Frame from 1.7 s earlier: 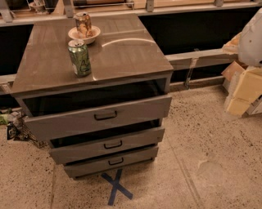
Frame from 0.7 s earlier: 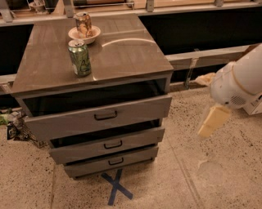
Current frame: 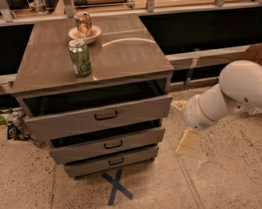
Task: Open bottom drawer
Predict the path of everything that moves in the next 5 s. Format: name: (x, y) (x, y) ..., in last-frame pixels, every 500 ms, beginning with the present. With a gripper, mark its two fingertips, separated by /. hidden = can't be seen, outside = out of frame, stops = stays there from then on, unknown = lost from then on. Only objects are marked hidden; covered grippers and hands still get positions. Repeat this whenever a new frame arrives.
white robot gripper with tan fingers: (171, 104)/(178, 154) (166, 115)/(173, 164) (158, 121)/(166, 168) (150, 127)/(160, 170) (142, 139)/(154, 176) (142, 145)/(154, 181) (142, 151)/(153, 186) (141, 156)/(153, 189) (141, 157)/(153, 189) (141, 156)/(152, 188) (141, 154)/(152, 185)

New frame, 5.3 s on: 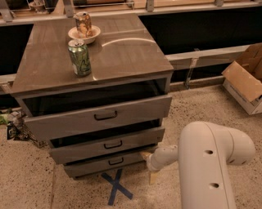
grey bottom drawer with black handle: (111, 161) (111, 161) (111, 161) (111, 161) (111, 161) (111, 161) (111, 161) (111, 161) (112, 162) (112, 164) (112, 167)
white robot gripper with tan fingers: (140, 153)/(151, 184) (142, 151)/(152, 182) (142, 150)/(152, 180) (142, 148)/(152, 178) (142, 147)/(151, 176) (142, 147)/(150, 172) (142, 147)/(148, 169) (141, 148)/(145, 163) (141, 149)/(143, 158) (142, 151)/(144, 159) (143, 156)/(145, 163)

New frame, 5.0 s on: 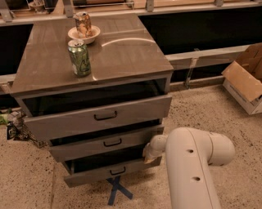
white robot gripper with tan fingers: (143, 156)/(145, 163) (142, 146)/(148, 168) (141, 145)/(147, 166) (142, 153)/(144, 160) (142, 156)/(143, 159) (141, 156)/(142, 158) (140, 155)/(141, 157) stops

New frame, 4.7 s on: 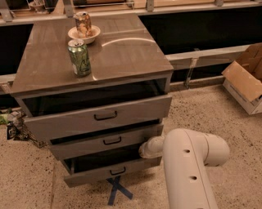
grey bottom drawer with black handle: (112, 167) (112, 167) (112, 167) (112, 167) (112, 167) (112, 167) (114, 171) (116, 176) stops
white robot gripper with tan fingers: (139, 155)/(140, 158) (139, 155)/(140, 158) (139, 155)/(140, 158) (139, 155)/(140, 158) (139, 155)/(140, 158) (138, 156)/(139, 159) (137, 163)/(138, 166) (137, 171)/(138, 173) (138, 176)/(138, 179) (137, 178)/(138, 181) (138, 176)/(138, 179)

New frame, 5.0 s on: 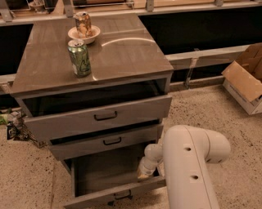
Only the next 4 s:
white robot gripper with tan fingers: (138, 176)/(138, 179) (138, 176)/(139, 178) (138, 178)/(139, 180) (138, 180)/(139, 182) (138, 182)/(139, 184) (139, 183)/(140, 185) (142, 179)/(143, 181) (148, 175)/(149, 177) (155, 171)/(156, 173)

